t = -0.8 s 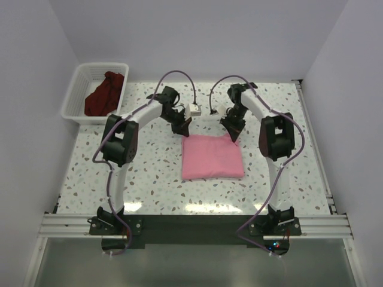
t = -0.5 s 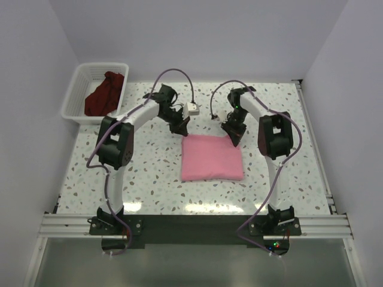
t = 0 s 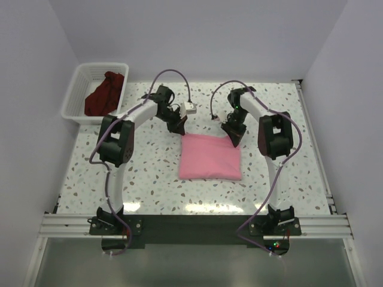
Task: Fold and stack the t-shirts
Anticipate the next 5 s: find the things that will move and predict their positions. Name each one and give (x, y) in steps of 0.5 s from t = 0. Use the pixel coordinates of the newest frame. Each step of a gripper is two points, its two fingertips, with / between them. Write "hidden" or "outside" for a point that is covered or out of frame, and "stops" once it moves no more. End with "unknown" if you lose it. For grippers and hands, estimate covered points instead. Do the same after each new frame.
folded pink t-shirt: (210, 157) (208, 155) (207, 150) (207, 150) (207, 150) (208, 150) (209, 150) (211, 150) (269, 139) (277, 132) (278, 132)
robot's left gripper: (184, 134)/(184, 134) (184, 133)/(184, 133) (182, 126)/(183, 129) (180, 125)/(188, 135) (196, 170)/(202, 169) (189, 168)/(193, 166) (171, 143)/(182, 152) (155, 131)/(169, 138) (155, 130)/(169, 136) (156, 126)/(169, 133) (155, 125)/(169, 131)
robot's right gripper: (236, 146)/(236, 146) (234, 140)/(234, 139) (233, 136)/(235, 134) (222, 133)/(232, 129) (202, 168)/(210, 174) (215, 166)/(221, 173) (222, 157)/(235, 151) (204, 166)/(217, 154) (265, 156)/(275, 144) (273, 132)/(285, 121) (269, 153)/(288, 149)

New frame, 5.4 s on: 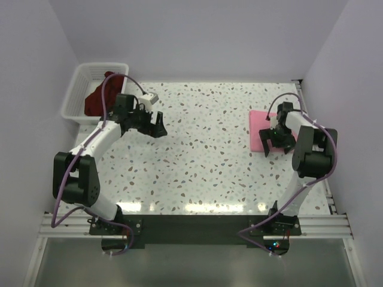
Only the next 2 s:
folded pink t-shirt: (278, 132) (277, 116) (277, 108) (277, 102) (278, 99)
robot's left gripper: (152, 127)/(167, 133) (151, 128)/(165, 134) (152, 129)/(165, 134) (150, 124)/(164, 130) (145, 94)/(160, 103)
robot's right gripper: (266, 156)/(284, 153) (265, 138)/(283, 137) (266, 119)/(284, 116) (267, 118)/(284, 115) (256, 91)/(276, 83)

